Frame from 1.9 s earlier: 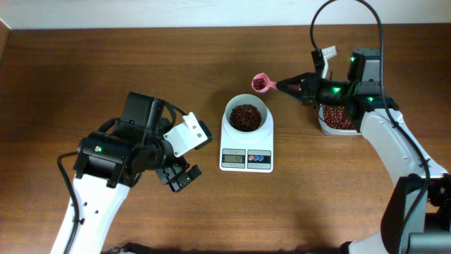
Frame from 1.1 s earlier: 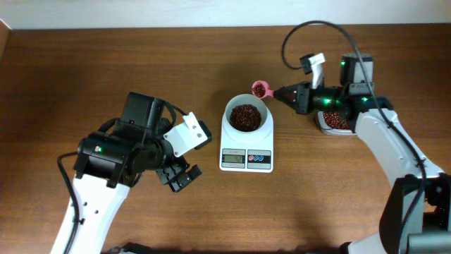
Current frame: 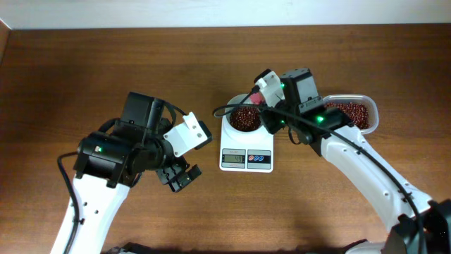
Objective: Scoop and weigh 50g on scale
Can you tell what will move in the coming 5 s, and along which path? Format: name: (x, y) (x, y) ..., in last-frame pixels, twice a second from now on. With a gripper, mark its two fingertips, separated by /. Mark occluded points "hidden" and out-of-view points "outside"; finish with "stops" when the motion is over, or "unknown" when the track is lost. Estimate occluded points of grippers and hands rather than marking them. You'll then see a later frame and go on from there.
pink measuring scoop: (259, 101) (291, 89) (342, 100) (392, 111) (412, 140) (383, 175) (350, 178) (351, 180) (352, 179) (348, 169) (341, 166)
robot's right gripper: (260, 105)/(260, 105) (296, 93)/(296, 93) (359, 110)/(360, 110) (370, 97)/(370, 98) (407, 151)/(408, 151) (381, 175)/(381, 175) (350, 178)/(350, 179) (353, 177)/(353, 177) (353, 176)/(353, 176) (350, 166)/(350, 167) (341, 166)/(341, 166)

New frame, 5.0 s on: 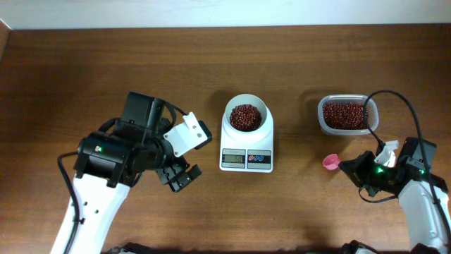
robot's right gripper: (341, 166)/(341, 166) (342, 167)/(349, 176) (339, 164)/(357, 188) (343, 170)/(364, 196) (353, 155)/(373, 181) (338, 171)/(357, 198) (338, 171)/(357, 198) (338, 171)/(357, 198) (319, 175)/(342, 198) (327, 162)/(350, 183) (316, 191)/(339, 211)

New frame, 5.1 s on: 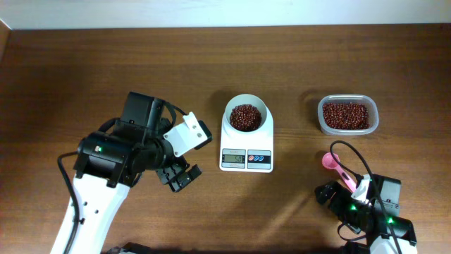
robot's right gripper: (316, 191)/(339, 211) (316, 191)/(339, 210) (317, 190)/(340, 208) (315, 190)/(339, 207) (315, 187)/(341, 200) (322, 177)/(350, 187) (330, 171)/(363, 179) (329, 178)/(363, 184) (338, 148)/(374, 153) stops

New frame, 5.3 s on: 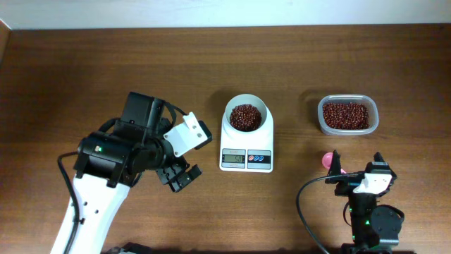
robot's left gripper: (179, 139)/(200, 173) (179, 139)/(200, 173) (179, 139)/(200, 173) (179, 139)/(200, 173) (179, 139)/(200, 173) (179, 140)/(200, 174) (189, 112)/(212, 146) (123, 107)/(166, 127) (118, 121)/(165, 144) (133, 126)/(176, 154) (117, 131)/(163, 142)

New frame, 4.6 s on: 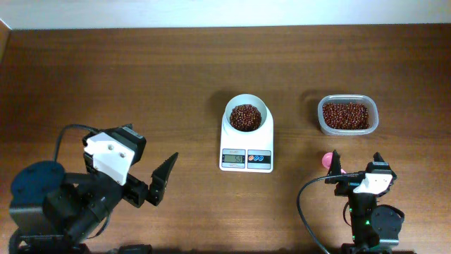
robot's left gripper: (132, 127)/(176, 153) (115, 132)/(160, 140) (93, 184)/(145, 189) (90, 213)/(139, 211) (89, 205)/(137, 201) (79, 194)/(126, 185) (99, 163)/(137, 153) (97, 161)/(133, 148) (110, 158)/(148, 153) (119, 155)/(158, 154) (119, 155)/(158, 154)

